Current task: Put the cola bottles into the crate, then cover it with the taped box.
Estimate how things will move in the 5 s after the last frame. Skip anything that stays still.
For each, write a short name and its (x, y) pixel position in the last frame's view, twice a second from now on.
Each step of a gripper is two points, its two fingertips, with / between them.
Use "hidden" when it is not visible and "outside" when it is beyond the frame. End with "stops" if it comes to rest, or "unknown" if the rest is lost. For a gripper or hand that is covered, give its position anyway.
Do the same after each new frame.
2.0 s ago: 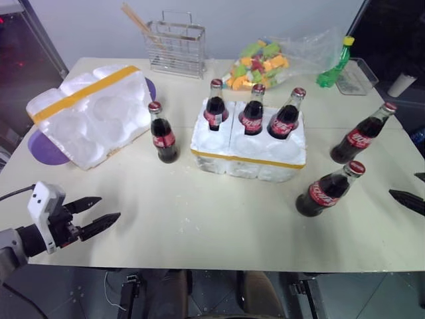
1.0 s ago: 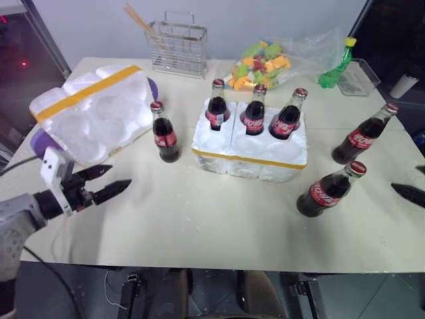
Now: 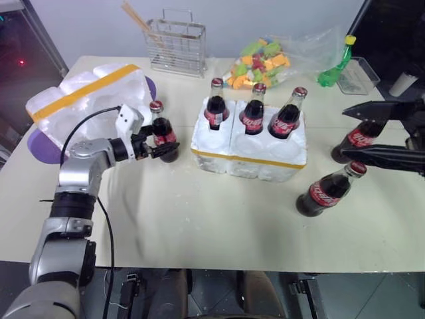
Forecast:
glass cola bottle: (163, 135) (163, 110) (185, 77) (212, 112) (211, 130) stops
glass cola bottle: (327, 191) (327, 191) (327, 191) (327, 191) (327, 191) (327, 191) (327, 191) (330, 190) (335, 109) (294, 104) (250, 130)
left gripper: (162, 128)/(179, 144) (167, 108)/(181, 123) (191, 79)/(205, 95) (216, 108)/(227, 127) (216, 125)/(226, 148) (215, 138)/(221, 166) (215, 150)/(216, 183) (215, 151)/(217, 185) (205, 142)/(211, 173) (202, 137)/(210, 169) (203, 135)/(212, 166)
right gripper: (342, 113)/(340, 152) (337, 113)/(333, 149) (337, 115)/(329, 148) (349, 118)/(335, 149) (362, 117)/(342, 143) (354, 151)/(332, 170) (346, 185)/(321, 198) (332, 182)/(308, 191) (319, 108)/(298, 119) (284, 103)/(264, 116) (251, 124)/(232, 141)

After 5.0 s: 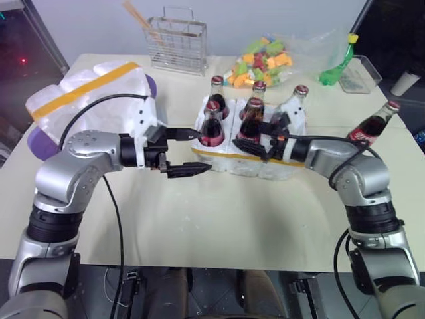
glass cola bottle: (361, 136) (361, 136) (361, 136) (361, 136) (375, 114) (352, 87) (313, 104) (291, 124) (294, 129) (286, 139) (287, 140)
left gripper: (203, 135)/(212, 166) (209, 134)/(217, 165) (214, 133)/(221, 164) (214, 131)/(222, 163) (209, 129)/(218, 161) (200, 127)/(213, 158) (195, 125)/(209, 155) (189, 123)/(205, 153) (189, 122)/(204, 152) (159, 126)/(174, 155) outside
right gripper: (251, 124)/(232, 141) (340, 141)/(311, 147) (383, 141)/(351, 144) (364, 127)/(342, 131) (372, 104)/(352, 111) (342, 83)/(322, 91) (306, 100)/(288, 112) (286, 122)/(270, 134) (288, 125)/(271, 140) (282, 128)/(263, 149) (305, 106)/(291, 134)

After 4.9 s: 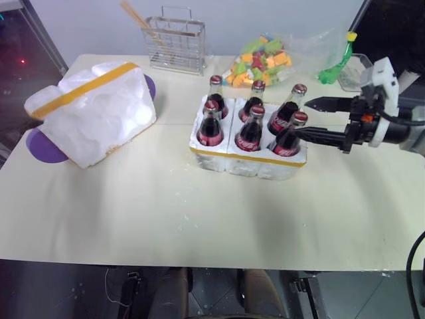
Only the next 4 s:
white foam box with yellow tape: (93, 114) (93, 114) (93, 114) (95, 112) (118, 61) (195, 37) (253, 69) (260, 102) (258, 112)
left gripper: outside outside (48, 126)/(58, 151) (53, 133)/(59, 147) (75, 95)/(78, 101) (132, 54)/(133, 61) (180, 56)/(180, 64) (184, 80)/(186, 101) (168, 92)/(176, 122)
right gripper: (304, 104)/(290, 132) (310, 117)/(296, 142) (320, 113)/(303, 136) (325, 113)/(307, 135) (336, 123)/(317, 145) (358, 133)/(336, 155) (369, 139)/(345, 158) (370, 147)/(345, 164) (371, 156)/(345, 173)

